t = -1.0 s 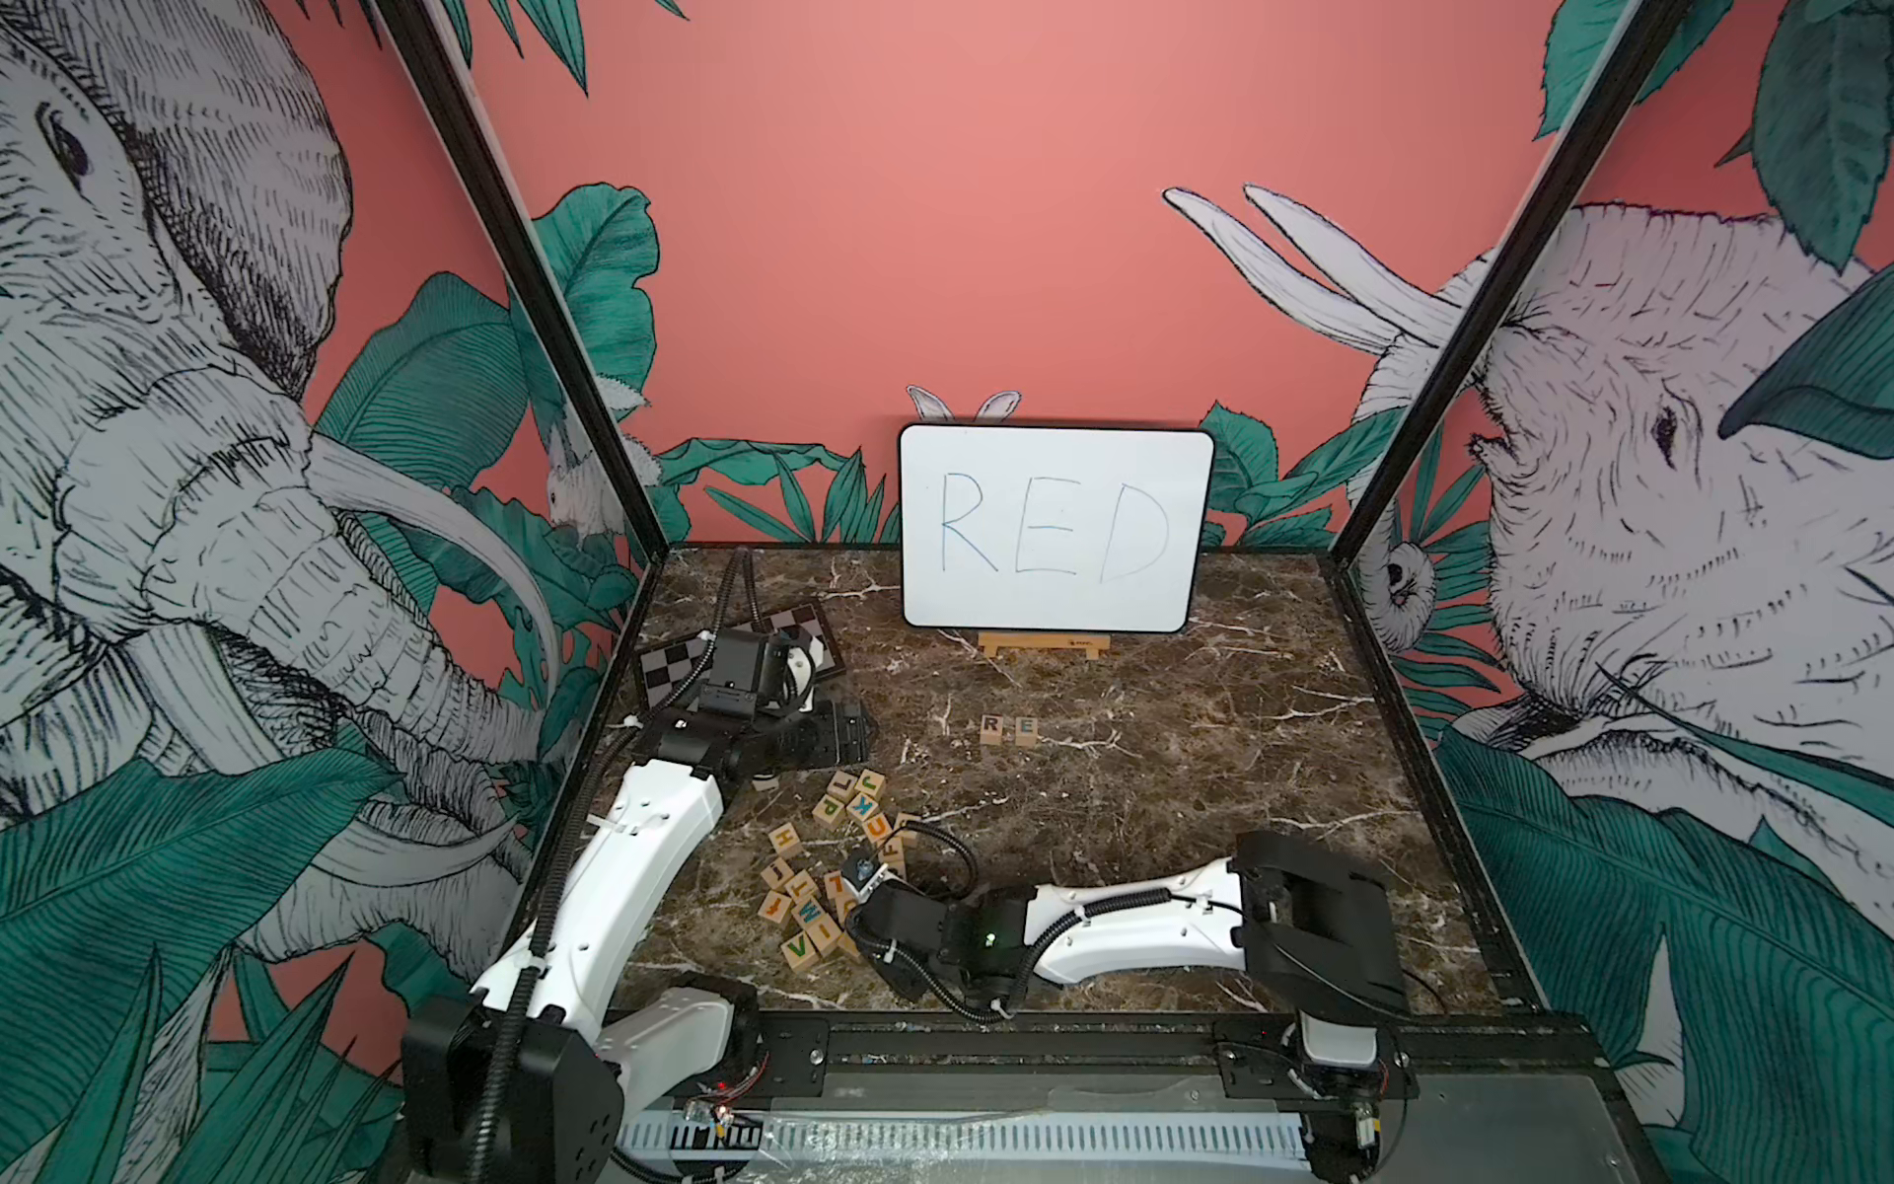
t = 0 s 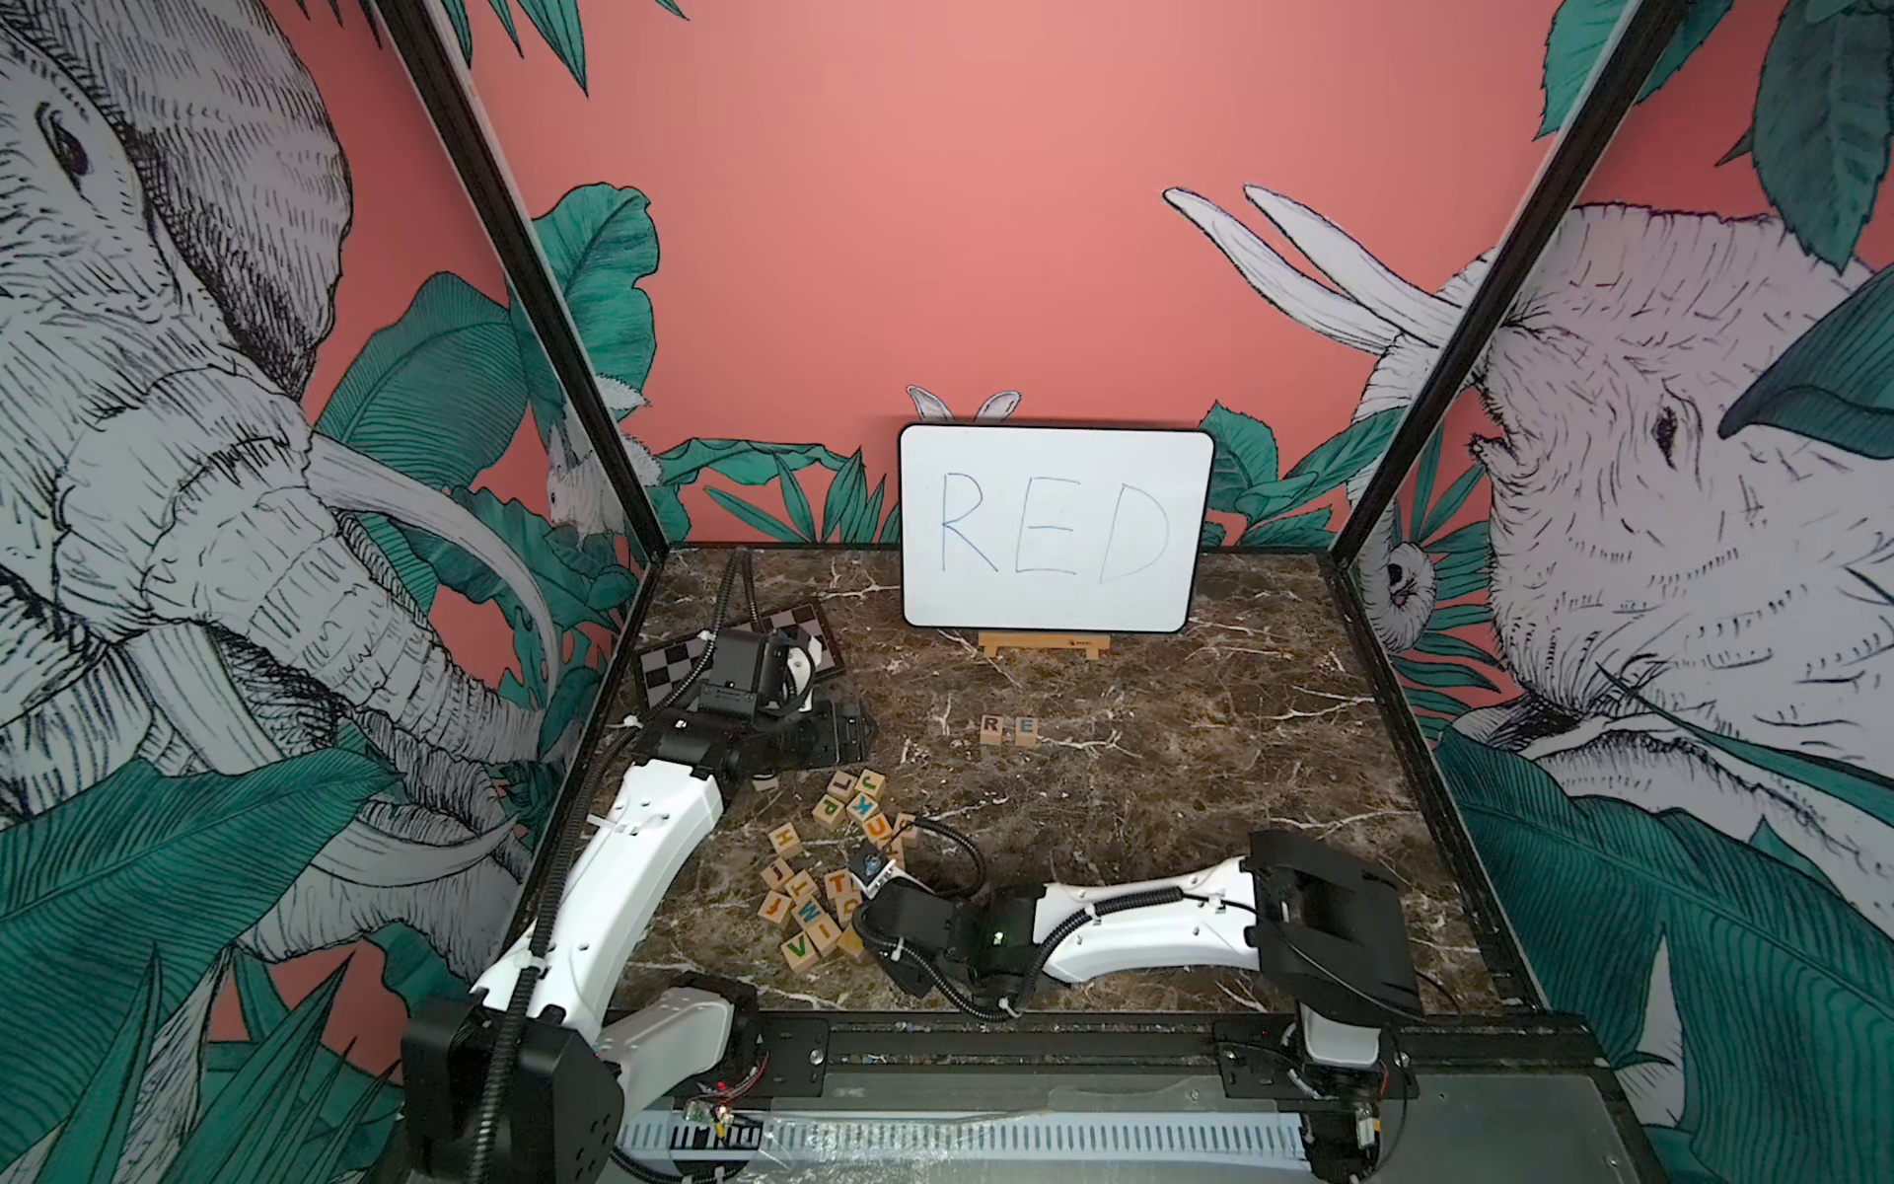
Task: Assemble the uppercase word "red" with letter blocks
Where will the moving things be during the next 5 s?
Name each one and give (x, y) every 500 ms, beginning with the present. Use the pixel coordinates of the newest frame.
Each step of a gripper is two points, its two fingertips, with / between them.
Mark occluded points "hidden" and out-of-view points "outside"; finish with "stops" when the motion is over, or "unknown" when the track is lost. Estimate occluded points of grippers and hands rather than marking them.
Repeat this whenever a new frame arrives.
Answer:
robot's left gripper: (815, 738)/(873, 728) (813, 738)/(871, 728) (812, 737)/(870, 728) (811, 736)/(870, 727) (810, 736)/(869, 726) (808, 735)/(867, 726) (811, 735)/(870, 726) (888, 749)/(940, 748) (911, 765)/(961, 760) stops
robot's right gripper: (878, 942)/(915, 903) (870, 945)/(903, 908) (876, 948)/(907, 913) (874, 958)/(904, 923) (879, 962)/(907, 929) (881, 953)/(897, 934) (906, 937)/(922, 920) (1059, 803)/(1079, 796) (1124, 760)/(1144, 760) (1082, 736)/(1100, 738) (1068, 738)/(1085, 739)

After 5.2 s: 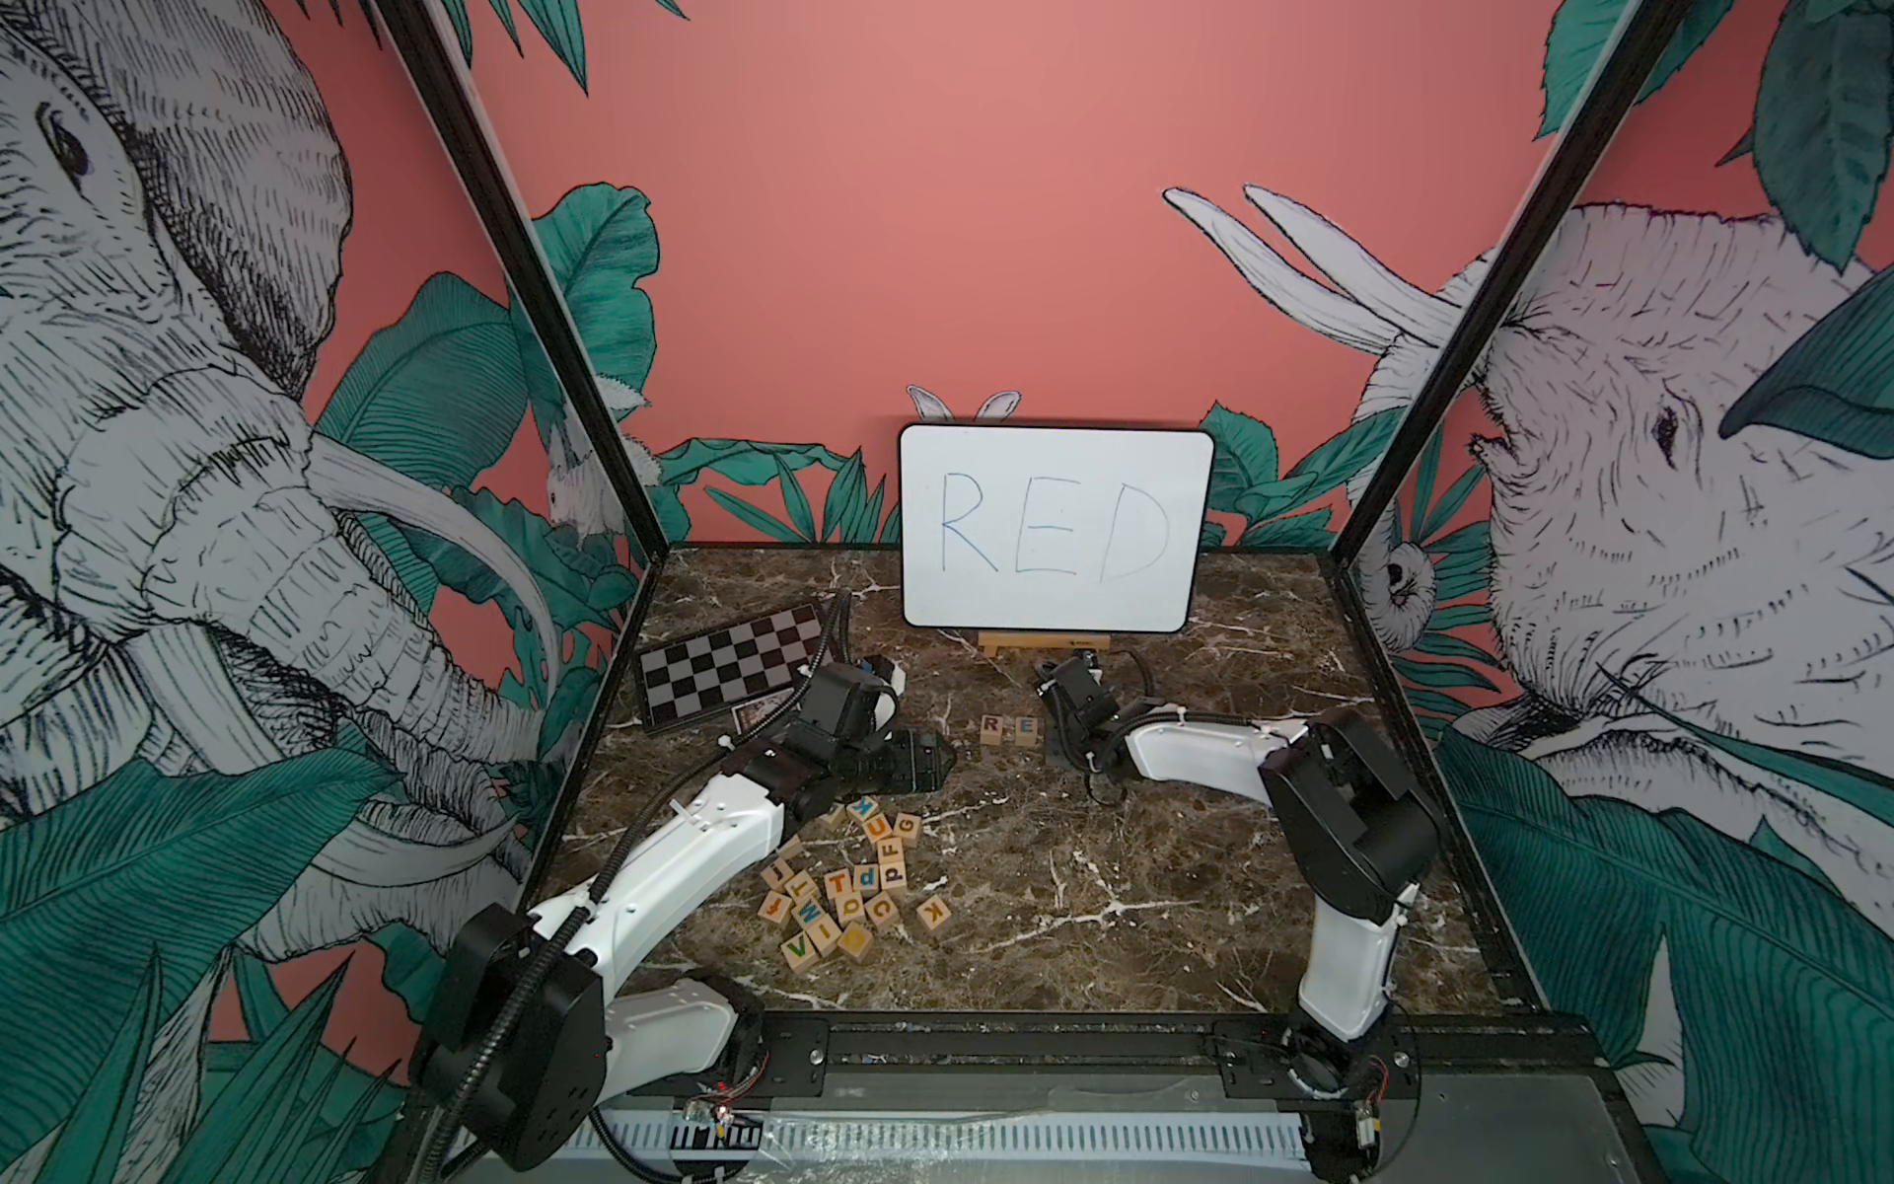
robot's left gripper: (903, 762)/(954, 756) (902, 765)/(952, 759) (901, 765)/(952, 759) (898, 761)/(949, 756) (889, 749)/(944, 746) (877, 735)/(943, 731) (831, 701)/(905, 711) (701, 715)/(780, 707) (659, 758)/(736, 740) (679, 741)/(754, 725) (704, 710)/(776, 701)
robot's right gripper: (1064, 736)/(1081, 737) (1057, 730)/(1074, 731) (1054, 729)/(1074, 731) (1047, 731)/(1075, 732) (1089, 703)/(1122, 705) (1171, 739)/(1227, 740) (1189, 729)/(1274, 717) (1255, 707)/(1339, 717) (1259, 730)/(1337, 741) (1239, 718)/(1313, 727) (1232, 714)/(1305, 722)

